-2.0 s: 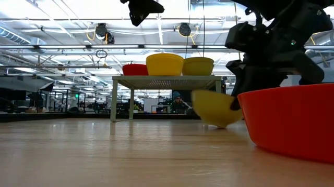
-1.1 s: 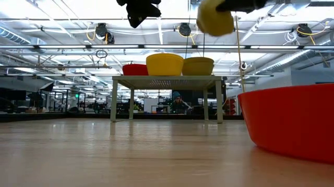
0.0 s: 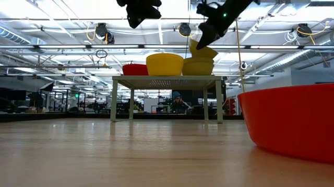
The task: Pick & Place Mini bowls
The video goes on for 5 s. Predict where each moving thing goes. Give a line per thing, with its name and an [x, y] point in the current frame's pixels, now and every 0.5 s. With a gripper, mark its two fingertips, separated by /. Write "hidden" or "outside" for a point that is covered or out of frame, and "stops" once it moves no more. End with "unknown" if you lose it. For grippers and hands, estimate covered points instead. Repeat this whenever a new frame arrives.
olive-yellow bowl: [202, 51] [199, 54] [198, 57] [198, 57] [200, 63] stops
robot's left gripper: [161, 17]/[160, 6] [158, 20]/[157, 9] [158, 21]/[156, 10] [158, 21]/[156, 10] [157, 21]/[156, 10] [156, 22]/[155, 12] [155, 24]/[153, 14] [155, 25]/[153, 15] [155, 26]/[154, 17] [151, 30]/[150, 20] [151, 26]/[150, 16]
robot's right gripper: [200, 44]/[200, 44] [195, 50]/[195, 50] [193, 49]/[193, 49] [194, 51]/[195, 51] [192, 47]/[193, 47] [206, 2]/[205, 10] outside outside outside outside outside

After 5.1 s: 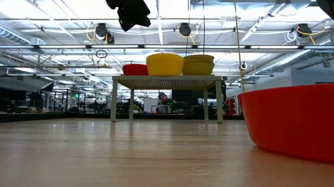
bright yellow bowl: hidden hidden hidden [290, 66] [216, 28] [180, 32] [170, 42] [168, 48] [168, 53] stops
robot's left gripper: [151, 25]/[149, 15] [150, 23]/[148, 12] [150, 23]/[148, 12] [149, 24]/[147, 13] [148, 24]/[147, 12] [145, 2]/outside outside outside outside outside outside
robot's right gripper: outside outside outside outside [216, 13]/[216, 13] [179, 22]/[179, 22] [169, 41]/[169, 41] [170, 44]/[170, 44] [169, 46]/[169, 46] [168, 30]/[170, 31] outside

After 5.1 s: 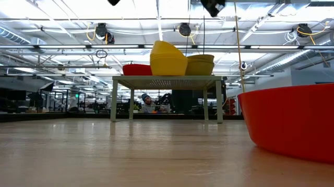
red bowl: [299, 122] [299, 122] [299, 122] [299, 122] [299, 122] [299, 122] [289, 120] [241, 108] [193, 97] [149, 92] [141, 108]
robot's left gripper: outside [170, 19]/[162, 11] [221, 36]/[206, 31] [216, 29]/[188, 23] [203, 15]/outside outside outside outside outside outside outside
robot's right gripper: outside [257, 8]/[248, 26] outside outside [296, 0]/[275, 22] [252, 55]/[242, 60] [258, 77]/[249, 82] [260, 107]/[257, 107] [197, 79]/[197, 79] [147, 81]/[147, 81] [139, 89]/[140, 90]

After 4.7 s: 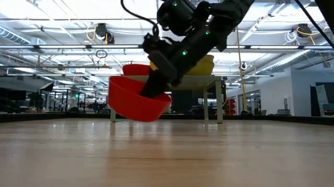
red bowl: [138, 99] [144, 114] [139, 115] [139, 115] [139, 115] [138, 115] [136, 115] [134, 114] [138, 56] [138, 17] [136, 41]
robot's left gripper: outside outside outside [115, 31]/[115, 19] [124, 77]/[128, 77] [124, 103]/[129, 106] [127, 111]/[131, 115] [131, 112]/[131, 112] [138, 66]/[138, 66] [130, 20]/[130, 20] [127, 41]/[127, 41]
robot's right gripper: [139, 87]/[139, 87] [140, 93]/[141, 93] [142, 91]/[143, 91] [174, 21]/[173, 28] outside [245, 19]/[241, 27] [252, 34]/[248, 42] [264, 32]/[257, 41] [261, 35]/[254, 44] [258, 38]/[253, 46] [258, 38]/[253, 46]

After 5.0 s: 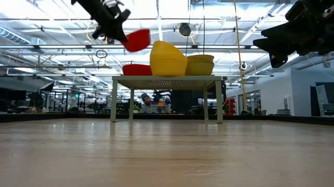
red bowl: [136, 41] [134, 50] [133, 59] [134, 61] [134, 66] stops
robot's left gripper: [127, 41]/[127, 41] [131, 55]/[131, 55] [126, 59]/[127, 59] [126, 60]/[127, 59] [127, 59]/[129, 58] [131, 46]/[136, 43] [95, 25]/[98, 22] [73, 40]/[76, 36] [93, 49]/[94, 44] [94, 54]/[95, 50] [94, 56]/[95, 52]

